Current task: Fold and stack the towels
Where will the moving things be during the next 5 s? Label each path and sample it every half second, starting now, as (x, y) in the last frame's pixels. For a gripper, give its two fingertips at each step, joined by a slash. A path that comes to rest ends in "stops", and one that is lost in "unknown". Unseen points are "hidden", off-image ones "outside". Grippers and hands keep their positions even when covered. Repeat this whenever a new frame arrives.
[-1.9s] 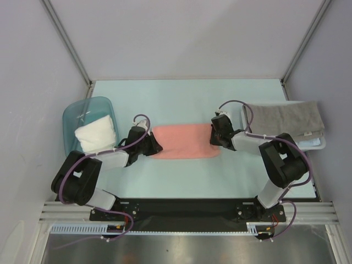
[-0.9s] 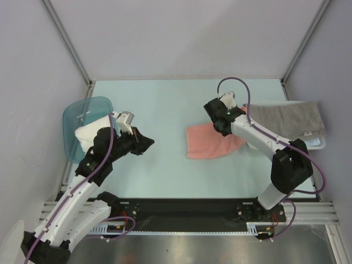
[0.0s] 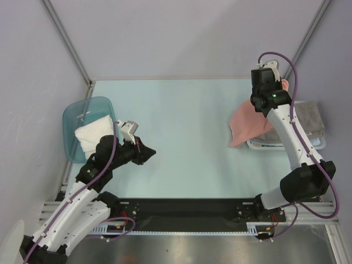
pink towel: (257, 118) (267, 112) (270, 115) (271, 119) (272, 123) stops
robot's left gripper: (155, 151)/(155, 151) (156, 152)/(156, 152) (157, 153)/(157, 153) (155, 152)/(155, 152) (123, 134)/(130, 131) (96, 144)/(102, 135) (99, 133)/(99, 133) (96, 127)/(100, 120) (102, 129)/(102, 129) (98, 127)/(102, 122) (103, 134)/(103, 134)
robot's right gripper: (283, 99)/(283, 99) (303, 94)/(303, 94) (304, 102)/(313, 102) (265, 90)/(286, 95) (192, 115)/(211, 112) (187, 127)/(204, 124) stops

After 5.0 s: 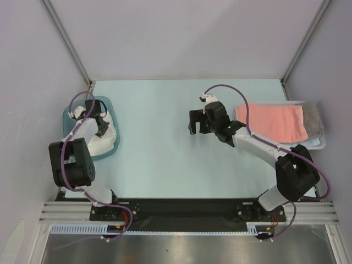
white towel: (98, 135) (100, 124) (126, 81) (158, 125) (152, 131) (152, 130) (152, 130) (163, 128) (180, 127) (181, 133) (181, 133)
robot's left gripper: (103, 132)/(103, 132) (88, 96)/(88, 96) (116, 52)/(116, 52) (142, 94)/(142, 94) (138, 114)/(145, 111) (131, 145)/(137, 142) (132, 152)/(138, 149) (137, 150)/(137, 150) (138, 127)/(138, 127) (147, 130)/(147, 130) (148, 131)/(148, 131)
robot's right gripper: (189, 127)/(207, 124) (189, 127)/(206, 123) (193, 124)/(210, 122) (196, 122)/(214, 120) (178, 137)/(194, 133) (161, 156)/(173, 153) (162, 144)/(165, 144) (186, 124)/(186, 124) (207, 95)/(208, 95) (206, 121)/(215, 121) (199, 153)/(206, 153)

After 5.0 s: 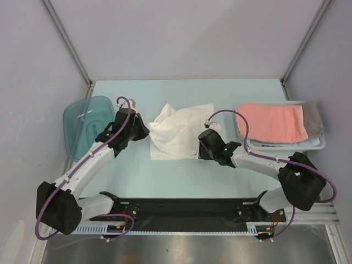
white towel: (181, 133) (181, 133) (181, 133) (181, 132) (180, 126) (178, 110) (174, 101) (178, 101) (187, 107) (186, 102) (186, 106)
robot's left gripper: (148, 131)/(148, 131) (148, 132)/(148, 132) (149, 133)/(149, 133) (148, 133)/(148, 133) (141, 102)/(141, 102) (120, 64)/(120, 64) (94, 50)/(94, 50) (90, 43)/(90, 43) (134, 31)/(134, 31) (153, 39)/(153, 39) (151, 51)/(151, 51)
robot's right gripper: (199, 153)/(206, 153) (198, 156)/(204, 157) (198, 157)/(202, 157) (202, 152)/(202, 152) (213, 106)/(214, 106) (231, 63)/(231, 63) (251, 43)/(252, 43) (257, 31)/(258, 31) (231, 32)/(231, 31) (221, 45)/(221, 45) (221, 54)/(221, 54)

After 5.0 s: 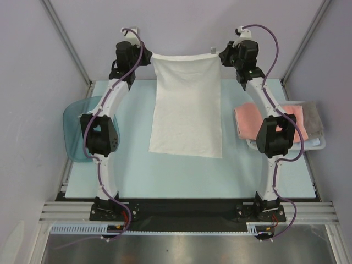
white towel: (186, 107) (186, 118) (186, 122) (187, 123) (187, 124) (187, 126) stops
robot's left gripper: (152, 53)/(152, 53) (153, 78)/(153, 78) (154, 97)/(154, 97) (158, 112)/(158, 112) (154, 118)/(154, 118) (152, 123)/(152, 123) (151, 127)/(151, 127) (149, 129)/(149, 129) (149, 132)/(149, 132) (148, 135)/(148, 135) (149, 139)/(149, 139)
robot's right gripper: (221, 54)/(221, 54) (220, 79)/(220, 79) (219, 103)/(219, 103) (219, 117)/(220, 117) (219, 122)/(219, 122) (220, 126)/(220, 126) (221, 129)/(221, 129) (221, 134)/(221, 134) (219, 135)/(220, 135) (220, 141)/(220, 141) (219, 147)/(219, 148)

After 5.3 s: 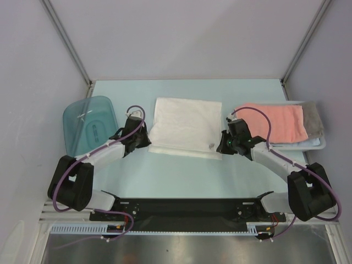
white towel: (186, 128) (186, 129) (187, 130) (188, 133) (188, 133) (188, 133) (186, 135) stops
robot's left gripper: (149, 141)/(149, 141) (149, 142)/(149, 142) (150, 147)/(150, 147) (150, 149)/(152, 149) (145, 131)/(152, 130) (160, 122)/(165, 121) (155, 135)/(159, 133) (150, 132)/(156, 130) (159, 111)/(162, 110) (155, 111)/(159, 110) (153, 111)/(157, 110)
robot's right gripper: (218, 150)/(218, 150) (217, 151)/(218, 151) (217, 157)/(218, 157) (216, 162)/(221, 162) (211, 133)/(222, 134) (209, 117)/(219, 119) (208, 117)/(217, 117) (206, 116)/(215, 116) (209, 105)/(212, 105) (210, 110)/(212, 110) (212, 109)/(214, 109)

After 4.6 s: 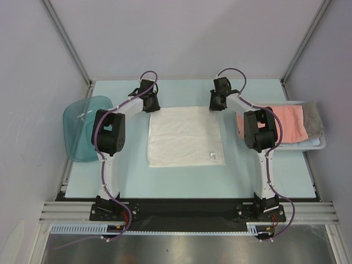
white towel: (185, 137) (185, 137) (184, 136) (184, 136) (184, 136) (184, 136) (184, 136) (184, 135) (183, 130) stops
robot's left gripper: (155, 111)/(158, 110) (152, 111)/(155, 110) (149, 110)/(153, 109) (147, 108)/(152, 106) (147, 113)/(153, 111) (146, 113)/(152, 111) (148, 112)/(152, 110) (151, 110)/(151, 110) (154, 97)/(154, 97) (152, 101)/(152, 101) (149, 104)/(149, 104)
robot's right gripper: (211, 109)/(213, 110) (213, 109)/(215, 109) (212, 108)/(214, 109) (213, 106)/(216, 107) (215, 103)/(220, 104) (213, 107)/(218, 107) (212, 108)/(217, 108) (212, 108)/(212, 108) (214, 105)/(214, 105) (216, 98)/(216, 98) (217, 106)/(217, 106)

